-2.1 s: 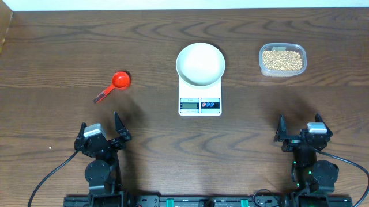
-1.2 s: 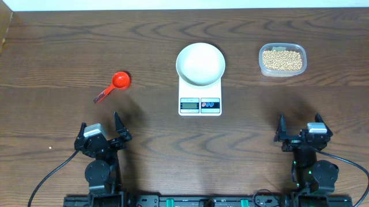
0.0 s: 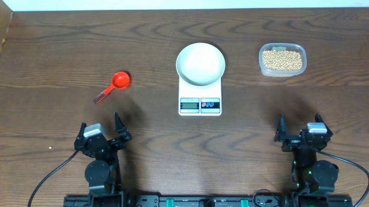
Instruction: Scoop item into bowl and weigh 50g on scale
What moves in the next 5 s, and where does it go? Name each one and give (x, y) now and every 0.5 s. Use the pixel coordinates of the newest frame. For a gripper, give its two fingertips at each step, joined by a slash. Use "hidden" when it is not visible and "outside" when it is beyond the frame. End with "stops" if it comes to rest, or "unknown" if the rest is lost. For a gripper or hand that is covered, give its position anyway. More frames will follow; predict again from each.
red measuring scoop: (115, 85) (115, 85) (115, 85) (115, 85) (115, 85) (115, 85) (115, 84) (117, 83) (136, 81) (155, 79) (181, 83)
robot's left gripper: (86, 123)/(116, 114) (93, 120)/(123, 115) (101, 99)/(132, 99) (113, 67)/(140, 70) (103, 66)/(129, 71) (98, 69)/(115, 75) (113, 77)/(119, 79) (117, 75)/(118, 75) (111, 56)/(112, 56) (155, 83)/(156, 82) (178, 84)/(179, 83)
robot's right gripper: (281, 115)/(315, 115) (281, 115)/(315, 115) (282, 115)/(315, 115) (282, 115)/(315, 115) (282, 115)/(315, 115) (282, 115)/(315, 115) (282, 115)/(315, 115) (282, 115)/(315, 115) (282, 115)/(315, 115) (282, 115)/(315, 115) (260, 123)/(288, 112)

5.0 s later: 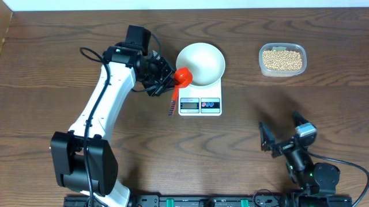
red measuring scoop: (180, 85) (185, 64) (194, 58) (197, 62) (198, 66) (195, 65) (191, 60) (193, 62) (194, 64) stops
robot's left gripper: (178, 84)/(179, 83) (184, 58)/(185, 57) (192, 55)/(193, 55) (194, 61)/(195, 60) (195, 65)/(196, 64) (190, 64)/(190, 63) (186, 62)/(186, 61) (189, 68)/(189, 67) (190, 68)/(190, 67) stops
robot's right gripper: (262, 121)/(291, 112) (250, 131)/(271, 113) (244, 106)/(257, 89) (204, 106)/(214, 94) (194, 102)/(199, 98) (194, 94)/(198, 93) (198, 83)/(203, 83) (201, 79)/(206, 79) (198, 80)/(202, 80) (199, 78)/(202, 79) (201, 78)/(203, 78)

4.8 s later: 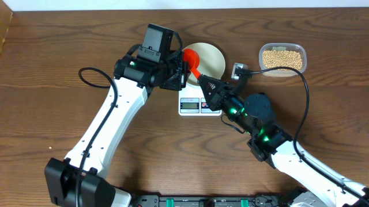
red measuring scoop: (194, 66) (196, 67) (200, 66) (216, 65) (246, 76) (269, 86) (278, 92) (279, 94) stops
robot's left gripper: (190, 70)/(190, 69) (192, 72)/(192, 71) (190, 83)/(193, 64) (183, 83)/(200, 65) (184, 86)/(191, 85) (195, 102)/(196, 102) (205, 107)/(206, 107) (204, 104)/(205, 104) stops
robot's right gripper: (200, 78)/(203, 78) (202, 78)/(202, 78) (203, 77)/(203, 77) (221, 72)/(221, 72) (257, 88)/(257, 88) (281, 97)/(281, 97) (281, 100)/(281, 100) (283, 102)/(283, 102) stops

